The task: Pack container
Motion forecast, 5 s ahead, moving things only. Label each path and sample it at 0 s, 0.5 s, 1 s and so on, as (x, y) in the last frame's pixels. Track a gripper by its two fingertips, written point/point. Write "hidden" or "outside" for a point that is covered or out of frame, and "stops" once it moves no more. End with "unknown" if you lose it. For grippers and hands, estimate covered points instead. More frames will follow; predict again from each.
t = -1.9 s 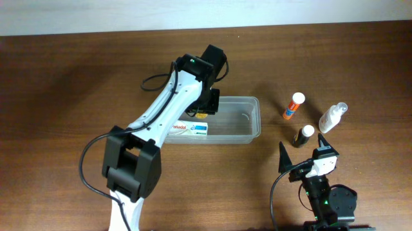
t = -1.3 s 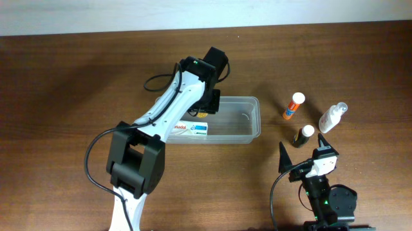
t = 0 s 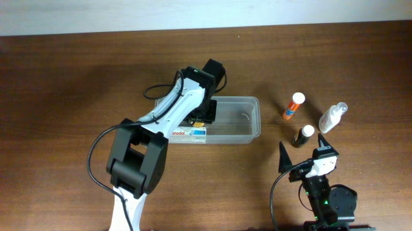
robot's left gripper: (192, 120)/(205, 121) (191, 120)/(206, 121) (184, 99)/(203, 101) (75, 94)/(112, 87) (53, 101)/(90, 91) stops

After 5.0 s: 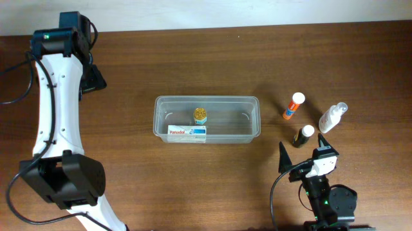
robot's right gripper: (282, 143)/(314, 136) (282, 143)/(314, 136) (282, 143)/(314, 136) (282, 143)/(314, 136) (282, 143)/(314, 136) (277, 145)/(308, 136) (275, 145)/(299, 138) (312, 122)/(345, 129) (315, 100)/(354, 113) (300, 112)/(335, 119) (295, 121)/(326, 127)

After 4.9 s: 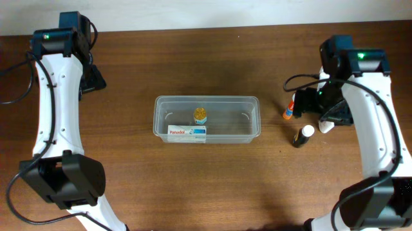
dark bottle with white cap: (303, 137) (303, 137) (303, 137) (303, 137) (303, 137) (303, 137) (306, 135) (305, 119) hidden hidden hidden
robot's right gripper: (296, 117)/(329, 124) (292, 129)/(317, 133) (293, 126)/(315, 130) (293, 126)/(311, 130) (293, 131)/(309, 135) (300, 131)/(308, 133) (303, 133)/(306, 134) (300, 102)/(303, 103) (251, 101)/(254, 101) (236, 103)/(239, 102) (232, 106)/(235, 105)

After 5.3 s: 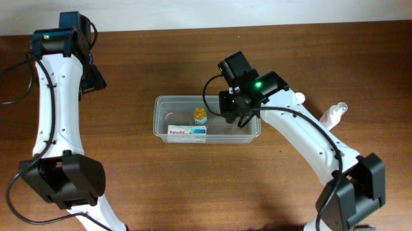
dark bottle with white cap: (232, 114) (232, 117) (231, 119) (230, 122) stops
robot's right gripper: (229, 108)/(232, 107) (226, 111)/(229, 111) (226, 115)/(229, 115) (226, 115)/(229, 115) (224, 116)/(230, 115) (224, 116)/(230, 115) (223, 118)/(231, 117) (222, 120)/(235, 119) (220, 100)/(234, 99) (269, 80)/(291, 82) (289, 78)/(313, 81)

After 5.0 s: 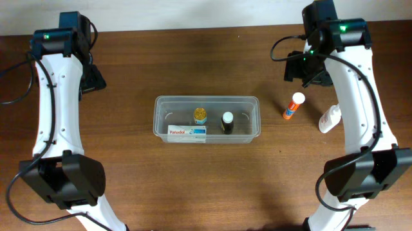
orange tube with white cap: (294, 106) (294, 106) (294, 106) (294, 106) (294, 106) (294, 106) (295, 108) (294, 90) (272, 90) (247, 96) (246, 102)
robot's right gripper: (289, 78)/(313, 81) (283, 89)/(307, 92) (285, 98)/(309, 102) (284, 98)/(303, 101) (285, 102)/(300, 104) (288, 103)/(297, 104) (291, 103)/(297, 104) (293, 84)/(300, 85) (253, 88)/(259, 88) (245, 94)/(251, 93) (241, 102)/(247, 101)

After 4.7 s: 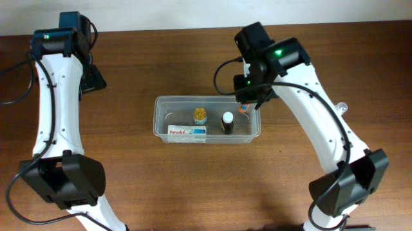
orange tube with white cap: (247, 100) (246, 103) (245, 106) (245, 107) (245, 107) (245, 108) (245, 109) stops
robot's right gripper: (244, 98)/(250, 98) (240, 104)/(246, 104) (240, 106)/(246, 105) (240, 106)/(246, 105) (240, 106)/(246, 105) (240, 106)/(246, 105) (239, 110)/(247, 110) (235, 110)/(251, 108) (236, 93)/(258, 92) (313, 83)/(337, 90) (332, 95)/(359, 105)

